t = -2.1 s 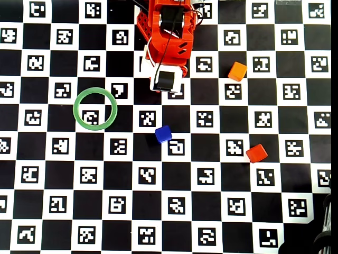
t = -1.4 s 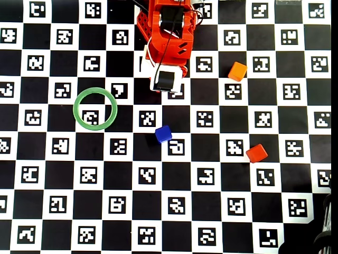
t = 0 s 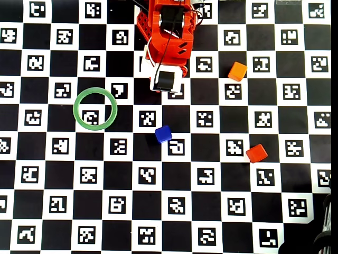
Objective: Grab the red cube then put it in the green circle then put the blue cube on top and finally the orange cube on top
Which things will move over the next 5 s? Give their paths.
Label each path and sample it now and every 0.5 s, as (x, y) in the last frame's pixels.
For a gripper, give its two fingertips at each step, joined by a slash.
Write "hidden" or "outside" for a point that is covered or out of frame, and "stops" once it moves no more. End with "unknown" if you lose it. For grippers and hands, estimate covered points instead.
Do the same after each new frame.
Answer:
red robot gripper: (167, 72)/(167, 69) (169, 72)/(169, 69) (176, 72)/(175, 69) (182, 71)/(180, 68) (201, 83)/(196, 73) (225, 118)/(218, 88) (240, 145)/(234, 106) (249, 155)/(244, 116) (259, 165)/(254, 127) (265, 173)/(260, 136) (260, 178)/(256, 141)

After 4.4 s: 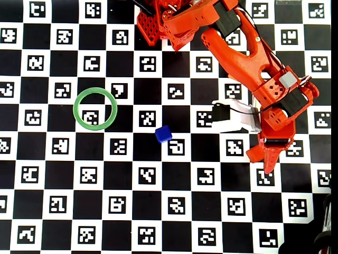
red robot gripper: (267, 173)/(261, 135) (260, 176)/(256, 140) (259, 181)/(256, 144) (258, 184)/(254, 146) (260, 185)/(254, 147) (264, 182)/(254, 146) (271, 179)/(253, 146) (276, 175)/(253, 146) (266, 163)/(253, 146) (262, 156)/(254, 143) (249, 147)/(243, 133)

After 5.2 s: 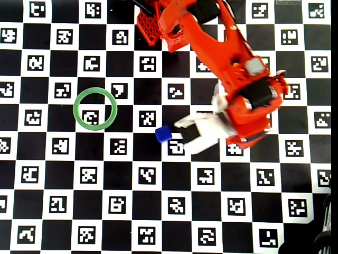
red robot gripper: (241, 142)/(235, 129) (185, 128)/(182, 114) (129, 114)/(129, 100) (92, 105)/(94, 91) (93, 115)/(95, 101) (97, 117)/(99, 103) (99, 117)/(100, 103) (98, 117)/(98, 102) (96, 117)/(95, 101) (95, 122)/(95, 101) (96, 135)/(95, 101)

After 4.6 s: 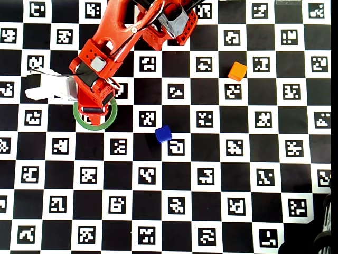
red robot gripper: (96, 123)/(95, 101) (96, 138)/(95, 101) (95, 138)/(94, 100) (94, 138)/(93, 100) (93, 138)/(93, 99) (96, 139)/(98, 99) (116, 146)/(120, 106) (144, 155)/(149, 115) (155, 157)/(160, 119) (158, 159)/(162, 122) (161, 161)/(164, 125)

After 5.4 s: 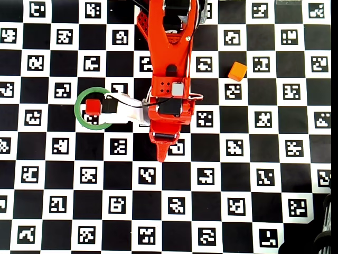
red robot gripper: (161, 161)/(164, 126) (163, 163)/(163, 126) (168, 163)/(162, 127) (173, 163)/(161, 127) (177, 161)/(160, 127) (172, 151)/(160, 127) (166, 142)/(159, 127) (159, 140)/(154, 125) (153, 138)/(148, 123) (125, 129)/(124, 114) (93, 118)/(94, 103)

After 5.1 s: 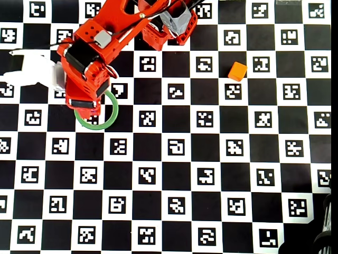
red robot gripper: (86, 116)/(88, 101) (85, 116)/(87, 101) (88, 116)/(88, 100) (90, 116)/(90, 100) (91, 116)/(90, 100) (91, 116)/(91, 100) (91, 120)/(91, 100) (91, 129)/(91, 99) (92, 137)/(92, 98) (92, 135)/(91, 97) (89, 134)/(89, 96)

